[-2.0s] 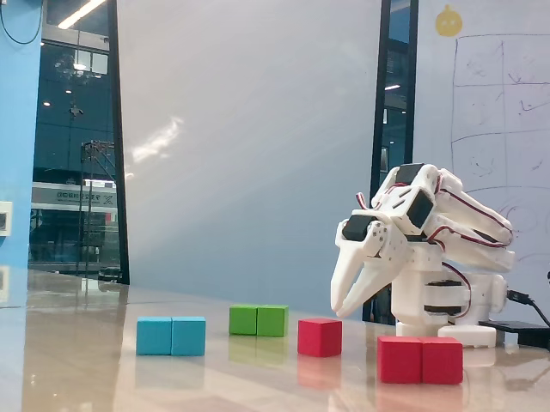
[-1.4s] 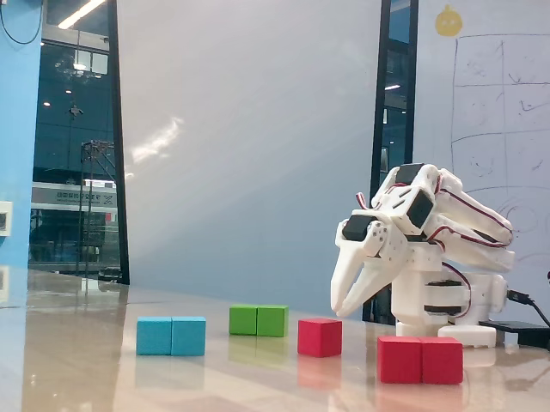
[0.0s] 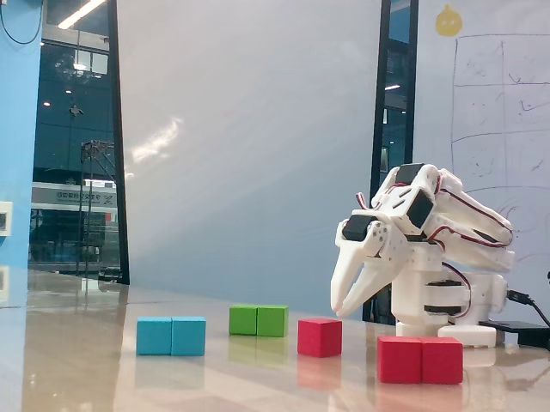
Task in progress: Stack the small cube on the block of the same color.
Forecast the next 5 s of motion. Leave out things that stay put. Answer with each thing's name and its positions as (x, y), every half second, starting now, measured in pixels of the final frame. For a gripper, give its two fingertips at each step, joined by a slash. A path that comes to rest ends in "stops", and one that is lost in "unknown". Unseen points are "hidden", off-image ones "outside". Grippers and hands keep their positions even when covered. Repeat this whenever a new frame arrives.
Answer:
gripper: (339, 313)/(339, 313) (339, 313)/(339, 313) (339, 313)/(339, 313) (337, 302)/(337, 302) (324, 233)/(324, 233) (309, 234)/(309, 234) (314, 266)/(314, 266) (323, 279)/(308, 282) (332, 310)/(314, 315) stops

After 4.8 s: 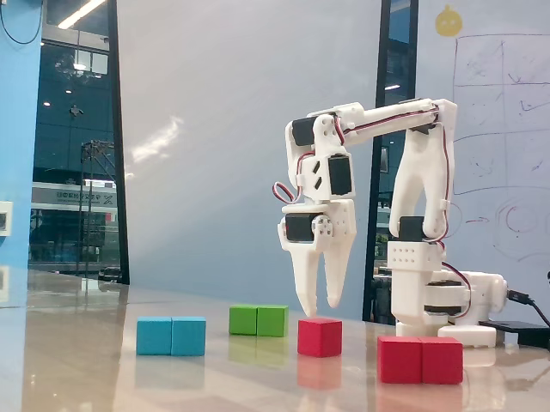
small red cube: (320, 337) (320, 337) (320, 337) (320, 337) (322, 337) (323, 334) (315, 317) (302, 269) (344, 270) (386, 271) (419, 274)
gripper: (332, 310)/(314, 316) (333, 309)/(291, 322) (341, 329)/(292, 348) (337, 336)/(300, 349) (337, 339)/(316, 345) (337, 339)/(318, 345) (328, 328)/(309, 331) (310, 272)/(293, 262) (396, 250)/(395, 234) (441, 271)/(450, 261) (414, 282)/(421, 274)

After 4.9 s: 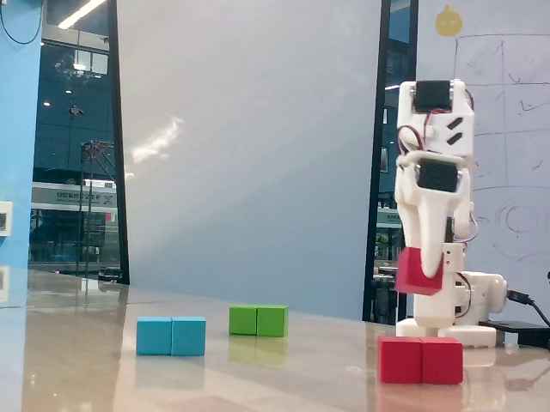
small red cube: (419, 271) (419, 284) (418, 296) (417, 308) (418, 315) (419, 319) stops
gripper: (420, 283)/(428, 275) (409, 296)/(417, 290) (409, 312)/(416, 309) (417, 319)/(426, 318) (418, 325)/(426, 325) (418, 325)/(428, 325) (414, 305)/(425, 300) (376, 268)/(377, 256) (285, 231)/(278, 223) (315, 298)/(315, 297) (331, 307)/(331, 307)

